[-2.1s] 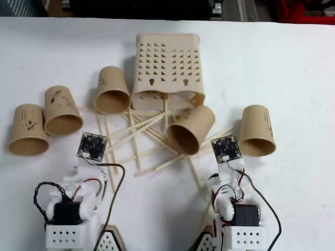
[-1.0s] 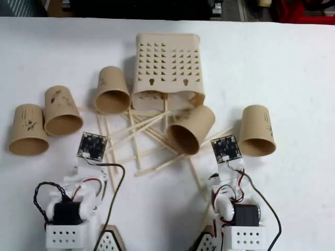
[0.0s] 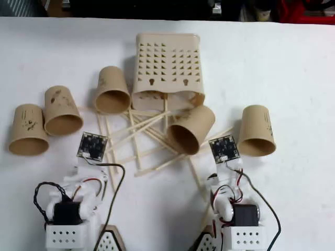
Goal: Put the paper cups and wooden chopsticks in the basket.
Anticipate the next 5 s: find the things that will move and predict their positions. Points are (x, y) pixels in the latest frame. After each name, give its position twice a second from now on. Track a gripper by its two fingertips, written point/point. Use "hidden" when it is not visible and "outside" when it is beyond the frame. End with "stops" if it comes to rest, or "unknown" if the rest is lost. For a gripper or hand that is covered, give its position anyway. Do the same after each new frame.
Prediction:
beige plastic basket: (168, 72) (168, 72) (168, 72) (168, 71) (167, 71) (167, 71) (167, 73) (168, 77) (171, 77) (176, 77) (177, 74)
brown paper cup: (113, 91) (113, 91) (113, 91) (112, 91) (112, 90) (111, 90) (109, 89) (107, 88) stops
wooden chopstick: (131, 128) (131, 128) (131, 128) (131, 128) (131, 128) (131, 128) (129, 131) (125, 135) (123, 129) (120, 123) (118, 119)
right gripper: (218, 175)/(222, 174) (216, 151)/(224, 148) (214, 126)/(226, 123) (209, 113)/(222, 109) (202, 107)/(216, 103) (195, 102)/(209, 97) (196, 93)/(207, 89) (201, 82)/(209, 80) (205, 69)/(212, 68) (211, 66)/(218, 65) (212, 65)/(219, 65)

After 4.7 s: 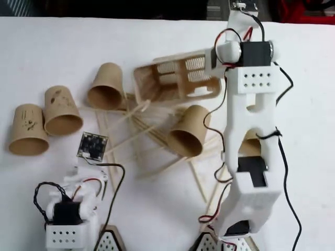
beige plastic basket: (178, 77) (177, 72) (177, 66) (180, 59) (183, 54) (184, 53) (185, 52) (184, 53) (183, 53) (183, 56) (186, 65)
wooden chopstick: (120, 122) (117, 117) (122, 105) (159, 63) (181, 37) (181, 35) (183, 32) (182, 34) (181, 36) (180, 41) (185, 51)
right gripper: (213, 66)/(219, 66) (211, 65)/(218, 65) (210, 63)/(217, 63) (210, 61)/(218, 61) (202, 60)/(216, 61) (191, 65)/(202, 61) (182, 66)/(191, 59) (182, 62)/(192, 53) (181, 63)/(192, 53) (181, 67)/(188, 59) (182, 74)/(186, 67)

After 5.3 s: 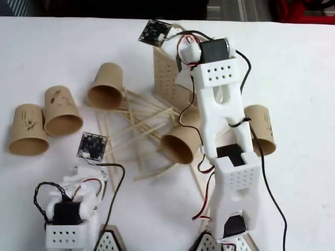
brown paper cup: (184, 139) (184, 140) (184, 140) (184, 140) (183, 140) (178, 148) (171, 158) (182, 158) (194, 159) (195, 156) (197, 135)
wooden chopstick: (182, 166) (182, 166) (182, 166) (182, 166) (182, 166) (183, 170) (184, 176) stops
left gripper: (94, 175)/(90, 174) (94, 175)/(90, 174) (94, 175)/(90, 174) (94, 175)/(90, 174) (94, 175)/(90, 174) (94, 175)/(89, 174) (93, 175)/(87, 173) (70, 159)/(54, 149) (47, 142)/(22, 125) (55, 130)/(32, 115) (55, 123)/(41, 113)
right gripper: (184, 79)/(188, 72) (182, 87)/(189, 77) (179, 94)/(191, 82) (175, 124)/(187, 111) (175, 144)/(188, 131) (178, 153)/(188, 144) (181, 159)/(187, 154) (193, 159)/(199, 155) (205, 160)/(211, 155) (207, 159)/(214, 154) (212, 141)/(219, 136)

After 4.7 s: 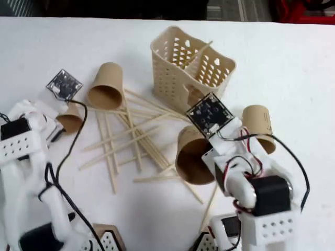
brown paper cup: (196, 155) (198, 121) (204, 93) (211, 68) (215, 60) (211, 67) (208, 70) stops
brown paper cup: (62, 111) (62, 110) (61, 102) (60, 93) (69, 72) (105, 62) (140, 64) (165, 67) (189, 69) (201, 70) (205, 68)
left gripper: (58, 125)/(37, 111) (53, 121)/(44, 115) (50, 113)/(43, 109) (48, 103)/(41, 100) (54, 84)/(47, 81) (85, 74)/(79, 69) (120, 73)/(113, 67) (148, 72)/(142, 66) (176, 71)/(170, 64) (171, 69)/(161, 60) (145, 68)/(126, 54)
right gripper: (208, 158)/(215, 153) (214, 129)/(222, 125) (221, 102)/(228, 99) (227, 75)/(235, 74) (230, 68)/(238, 68) (242, 74)/(259, 75) (250, 82)/(273, 85) (252, 93)/(274, 96) (254, 103)/(274, 107) (256, 112)/(275, 118) (257, 120)/(275, 128)

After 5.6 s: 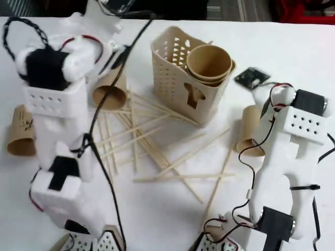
brown paper cup: (254, 131) (248, 133) (241, 136) (238, 137) (237, 139) (237, 145) (242, 150) (252, 130) (237, 95) (222, 65) (213, 61)
brown paper cup: (28, 130) (28, 130) (28, 130) (28, 130) (28, 130) (29, 130) (32, 125) (43, 110) stops
left gripper: (113, 67)/(85, 46) (82, 89)/(56, 69) (51, 112)/(28, 92) (29, 134)/(10, 115) (19, 146)/(3, 130) (22, 141)/(9, 132) (23, 134)/(15, 129) (27, 117)/(20, 112) stops
right gripper: (259, 131)/(276, 141) (256, 136)/(269, 143) (254, 141)/(263, 145) (253, 143)/(260, 146) (252, 144)/(259, 148) (253, 147)/(260, 150) (258, 145)/(264, 149) (266, 125)/(273, 127) (254, 96)/(262, 96) (241, 72)/(250, 69) (229, 66)/(237, 65)

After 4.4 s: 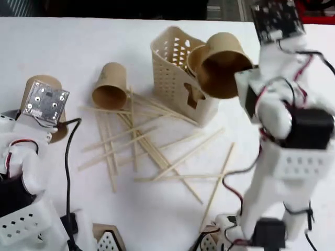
brown paper cup: (224, 66) (215, 62) (211, 57) (210, 59) (209, 62) stops
brown paper cup: (44, 109) (44, 109) (44, 109) (59, 98) (93, 81) (138, 70) (180, 72) (202, 70) (205, 59) (205, 53) (208, 56)
left gripper: (28, 116)/(21, 111) (28, 116)/(21, 111) (28, 116)/(21, 111) (43, 106)/(36, 102) (75, 89)/(69, 85) (120, 76)/(114, 70) (166, 75)/(160, 69) (189, 73)/(184, 66) (193, 58)/(187, 52) (195, 49)/(188, 43) (199, 50)/(188, 41)
right gripper: (244, 73)/(252, 70) (231, 68)/(240, 66) (225, 54)/(233, 53) (226, 57)/(239, 56) (243, 81)/(260, 83) (262, 107)/(278, 111) (258, 113)/(272, 116) stops

